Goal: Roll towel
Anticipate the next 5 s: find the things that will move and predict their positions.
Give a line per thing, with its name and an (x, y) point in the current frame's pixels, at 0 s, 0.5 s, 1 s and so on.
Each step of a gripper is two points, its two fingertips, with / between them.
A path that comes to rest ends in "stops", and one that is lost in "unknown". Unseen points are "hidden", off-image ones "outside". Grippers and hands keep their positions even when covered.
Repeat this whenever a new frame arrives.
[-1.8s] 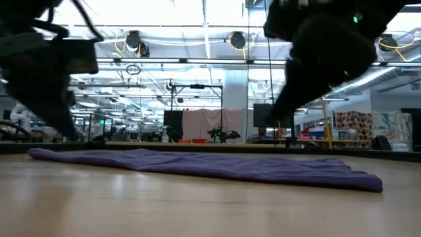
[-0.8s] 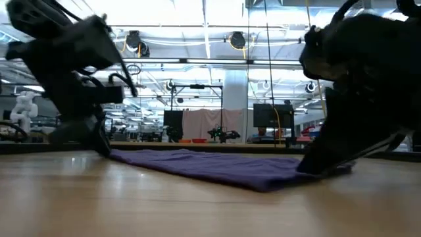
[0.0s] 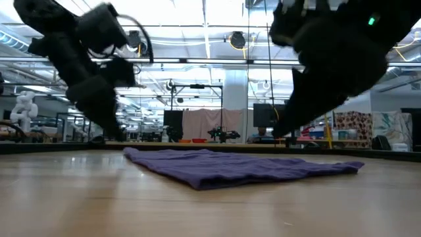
purple towel: (227, 167) (230, 167) (220, 169) (220, 169) (213, 170) (203, 172) (199, 172) (199, 172) (199, 172) (200, 167) (201, 160)
robot's left gripper: (126, 140)/(125, 139) (143, 157)/(143, 159) (153, 150)/(153, 152) (147, 131)/(145, 130) (125, 85)/(119, 80) (75, 91)/(60, 87) (54, 112)/outside (66, 144)/(5, 166) (63, 179)/(39, 190) (56, 170)/(55, 170) (79, 114)/(78, 114)
robot's right gripper: (275, 136)/(275, 136) (291, 176)/(291, 176) (271, 158)/(271, 158) (295, 108)/(295, 108) (292, 164)/(292, 164) (272, 133)/(272, 133) (348, 104)/(348, 104) (370, 84)/(370, 84) (361, 76)/(361, 76) (272, 55)/(272, 55) (122, 98)/(148, 95)

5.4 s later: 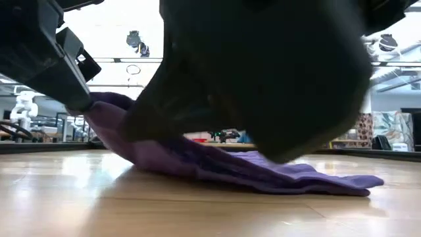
robot's left gripper: (88, 107)/(88, 107) (91, 102)/(91, 102) (68, 86)/(7, 82) (104, 102)/(63, 135) (104, 110)/(98, 115) (101, 114)/(99, 116) (100, 116)/(98, 118) (101, 116)/(99, 117) (101, 115)/(99, 117) (106, 117)/(104, 119) (110, 118)/(108, 119)
robot's right gripper: (129, 130)/(156, 118) (139, 135)/(147, 133) (142, 139)/(142, 139) (139, 139)/(139, 139) (137, 139)/(137, 139) (146, 127)/(161, 122) (374, 101)/(349, 92) (416, 26)/(365, 39) outside/(391, 61) (391, 194)/(341, 176) (362, 199)/(335, 189)

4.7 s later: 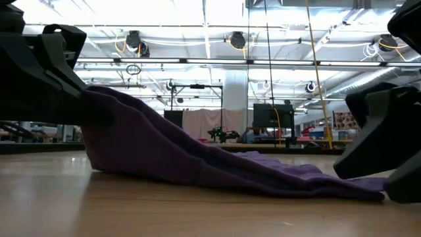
purple towel: (201, 157) (201, 158) (209, 126) (219, 107) (225, 96) (220, 91) (220, 116) (224, 132) (226, 139) (224, 140) (215, 143)
robot's left gripper: (110, 118)/(108, 119) (110, 118)/(108, 120) (100, 92)/(98, 92) (97, 30)/(95, 30) (158, 19)/(158, 18) (131, 5)/(130, 4) (168, 60)/(168, 60) (180, 86)/(180, 86) (185, 103)/(185, 104) stops
robot's right gripper: (388, 194)/(340, 175) (350, 203)/(341, 199) (353, 125)/(352, 125) (354, 45)/(354, 45) (305, 45)/(305, 45) (315, 32)/(315, 32) (286, 67)/(286, 67) (277, 95)/(277, 95) (275, 113)/(275, 113) (274, 116)/(274, 116) (274, 113)/(275, 108)

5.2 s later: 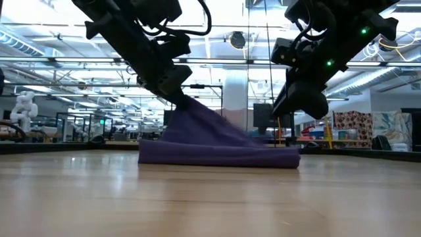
purple towel: (212, 144) (210, 145) (210, 145) (210, 145) (211, 145) (212, 144) (215, 142) (223, 130) (226, 117) (229, 117) (234, 126)
robot's left gripper: (186, 106)/(187, 106) (187, 107)/(187, 107) (188, 109)/(189, 109) (189, 109)/(189, 109) (188, 109)/(189, 109) (188, 109)/(188, 110) (192, 105)/(192, 106) (199, 79)/(200, 79) (191, 56)/(191, 56) (184, 65)/(184, 65) (188, 84)/(189, 84)
robot's right gripper: (274, 114)/(275, 106) (292, 106)/(295, 96) (264, 114)/(266, 118) (261, 137)/(263, 143) (256, 151)/(258, 156) (257, 153)/(257, 154) (269, 131)/(269, 131) (286, 91)/(286, 91) (296, 64)/(296, 64) (303, 55)/(303, 55) (299, 75)/(299, 75)

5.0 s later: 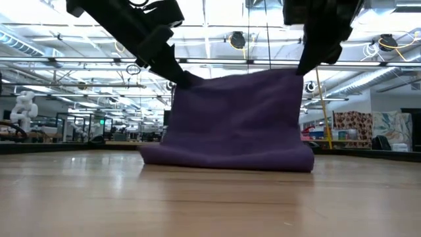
purple towel: (234, 126) (236, 130) (239, 135) (237, 138) (231, 142) (224, 145) (221, 148) (222, 150) stops
robot's left gripper: (188, 84)/(189, 84) (191, 103)/(191, 103) (193, 105)/(193, 105) (194, 110)/(194, 110) (195, 108)/(196, 108) (196, 109)/(196, 109) (200, 124)/(200, 125) (208, 118)/(209, 118) (205, 125)/(205, 126) stops
robot's right gripper: (299, 75)/(299, 75) (301, 103)/(301, 103) (301, 87)/(301, 87) (303, 103)/(303, 103) (304, 106)/(304, 106) (303, 105)/(304, 105) (300, 105)/(301, 104) (281, 117)/(283, 117) (278, 143)/(279, 143) (278, 153)/(280, 153) (283, 153)/(283, 153)

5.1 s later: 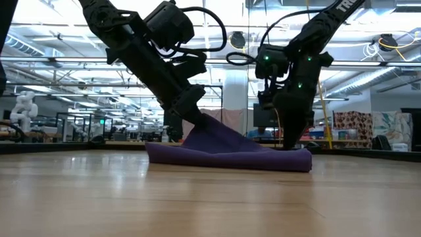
purple towel: (224, 151) (225, 150) (224, 150) (224, 150) (224, 150) (228, 150) (236, 148) stops
robot's left gripper: (204, 125)/(205, 125) (205, 125)/(205, 125) (207, 123)/(207, 123) (206, 123)/(207, 123) (207, 123)/(207, 123) (208, 121)/(209, 121) (214, 115)/(214, 115) (213, 121)/(213, 122) stops
robot's right gripper: (285, 152)/(285, 152) (294, 141)/(294, 141) (292, 146)/(293, 146) (290, 152)/(293, 153) (293, 157)/(294, 157) (299, 145)/(299, 145) (311, 144)/(311, 144) (297, 143)/(300, 143) (297, 159)/(299, 158) stops

